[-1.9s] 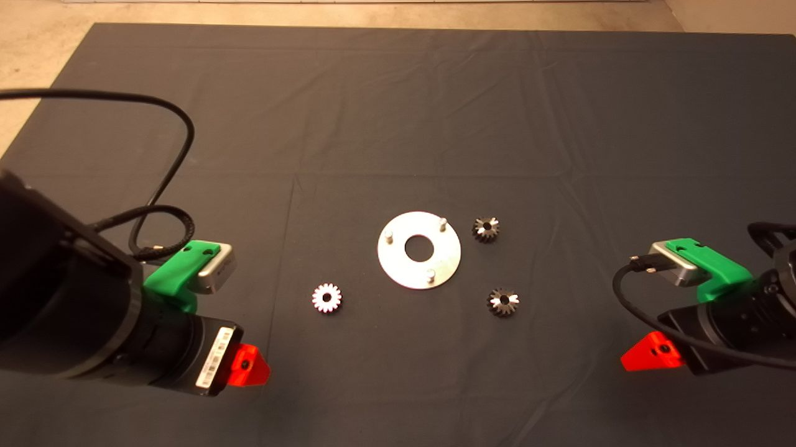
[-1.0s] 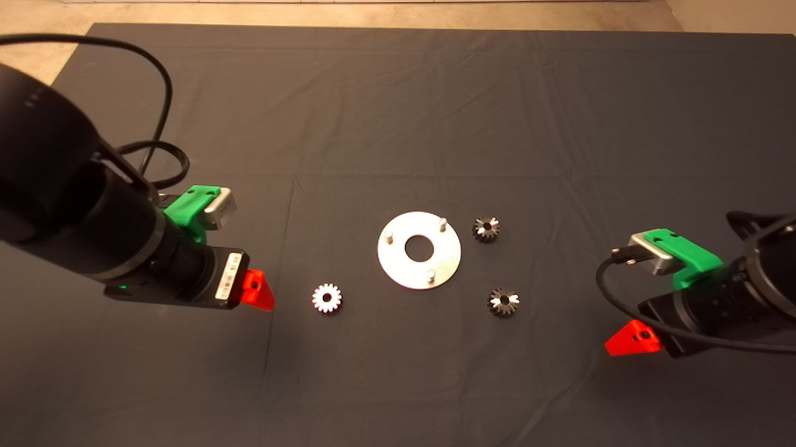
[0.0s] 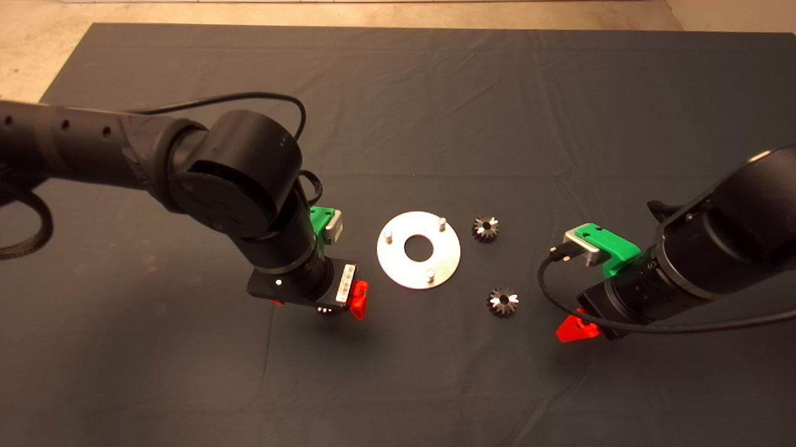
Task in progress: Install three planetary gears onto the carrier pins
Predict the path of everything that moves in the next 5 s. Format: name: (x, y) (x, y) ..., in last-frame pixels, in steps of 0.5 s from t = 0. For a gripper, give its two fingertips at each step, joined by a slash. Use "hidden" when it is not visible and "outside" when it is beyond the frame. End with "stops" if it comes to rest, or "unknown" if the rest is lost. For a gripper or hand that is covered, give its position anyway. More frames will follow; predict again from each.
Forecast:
robot's left gripper: (287, 304)/(355, 312) (296, 306)/(361, 309) (299, 301)/(361, 300) (300, 308)/(361, 307) (300, 304)/(359, 304) (300, 294)/(356, 295) (311, 297)/(358, 297) (310, 297)/(353, 297) (308, 298)/(345, 298) (312, 298)/(343, 299) (314, 301)/(340, 302)

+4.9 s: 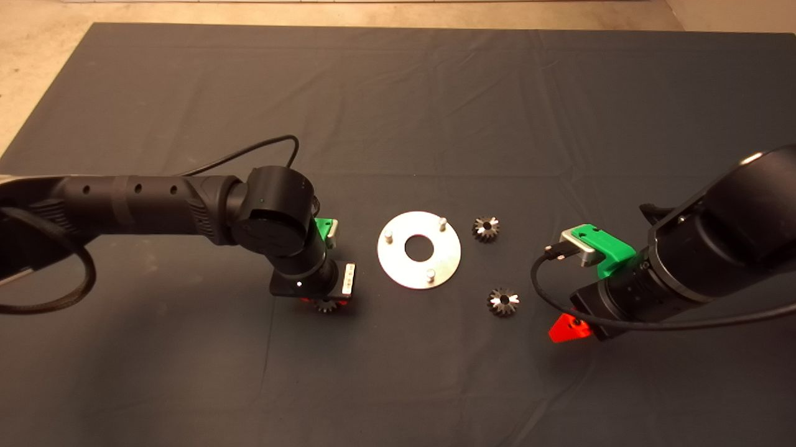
silver bevel gear: (327, 298) (327, 300) (332, 299) (338, 297) (354, 278) (374, 242) (373, 223) (374, 227) (389, 223) stops
robot's left gripper: (314, 301)/(341, 301) (318, 304)/(340, 305) (319, 304)/(338, 305) (330, 303)/(349, 304) (349, 282)/(369, 284) (369, 245)/(387, 246) (368, 228)/(386, 229) (369, 233)/(387, 234) (382, 229)/(401, 231) stops

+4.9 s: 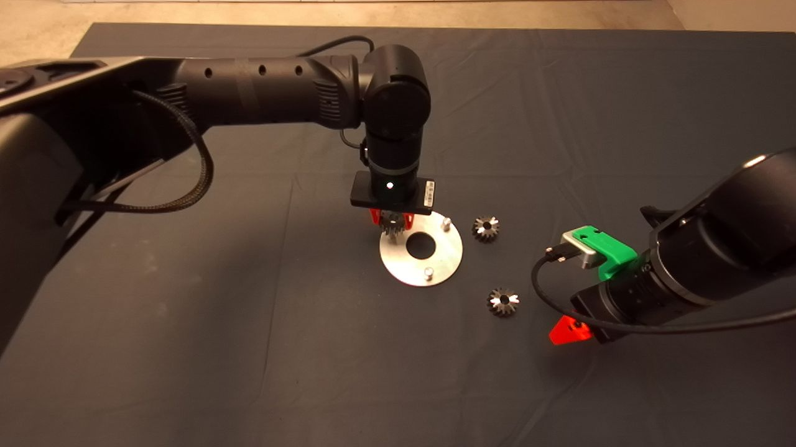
robot's left gripper: (386, 225)/(404, 227) (384, 224)/(402, 225) (380, 228)/(398, 229) (378, 230)/(397, 231) (382, 229)/(400, 231) (385, 231)/(403, 232) (384, 231)/(403, 232) (381, 232)/(405, 233) (323, 262)/(356, 268) (181, 358)/(222, 363) (122, 399)/(168, 401)
robot's right gripper: (558, 337)/(609, 317) (558, 337)/(609, 317) (558, 339)/(609, 318) (558, 339)/(609, 318) (558, 338)/(609, 318) (558, 339)/(609, 319) (558, 339)/(610, 319) (558, 339)/(609, 319) (552, 315)/(602, 298) (504, 288)/(545, 266) (493, 271)/(531, 248)

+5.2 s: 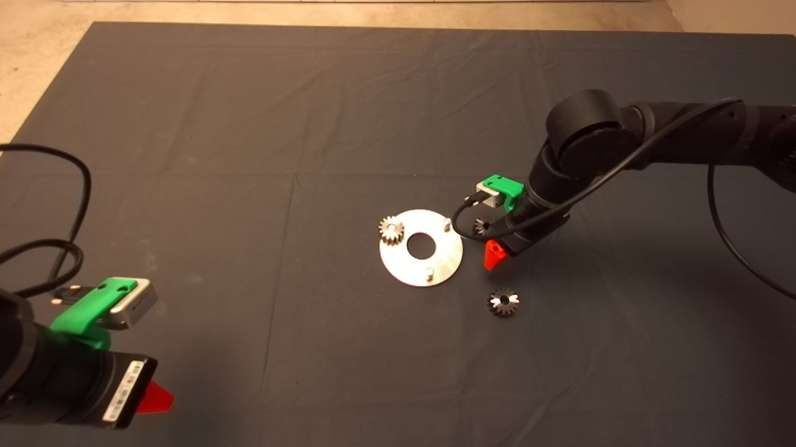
robot's left gripper: (115, 404)/(161, 406) (110, 406)/(157, 408) (110, 406)/(156, 408) (109, 406)/(155, 409) (109, 406)/(155, 409) (99, 409)/(146, 412) (93, 412)/(140, 414) stops
robot's right gripper: (491, 264)/(527, 241) (485, 249)/(521, 227) (486, 241)/(523, 221) (483, 238)/(514, 220) (478, 235)/(508, 219) (475, 232)/(502, 218) (471, 239)/(496, 225) stops

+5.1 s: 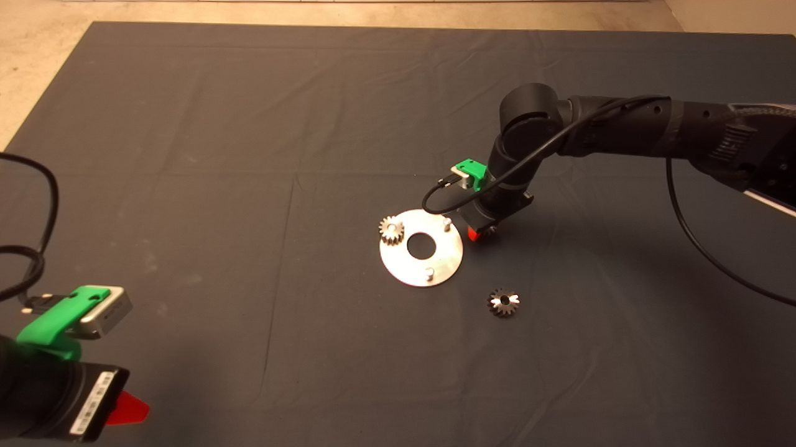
silver bevel gear: (484, 226) (477, 218) (466, 217) (459, 218) (455, 220) stops
robot's left gripper: (88, 415)/(136, 416) (82, 417)/(131, 418) (80, 420)/(128, 420) (78, 421)/(127, 421) (78, 421)/(127, 421) (66, 426)/(116, 426) (58, 432)/(108, 431) (55, 435)/(106, 434) (42, 441)/(94, 440) stops
robot's right gripper: (474, 235)/(491, 226) (468, 227)/(485, 217) (456, 225)/(473, 214) (452, 226)/(468, 215) (447, 227)/(464, 216) stops

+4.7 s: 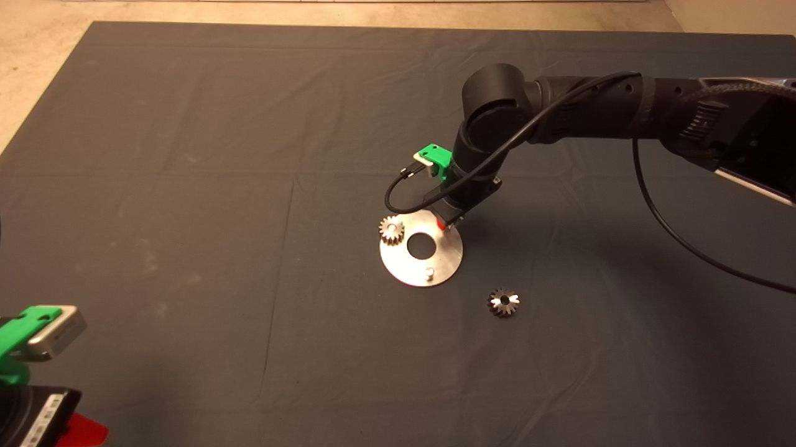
robot's right gripper: (443, 224)/(460, 213) (442, 226)/(459, 215) (439, 227)/(455, 215) (438, 229)/(455, 218) (439, 229)/(455, 218) (439, 229)/(455, 217) (442, 227)/(458, 216) (443, 227)/(460, 216) (443, 228)/(460, 216) (441, 230)/(462, 216) (487, 214)/(511, 194)

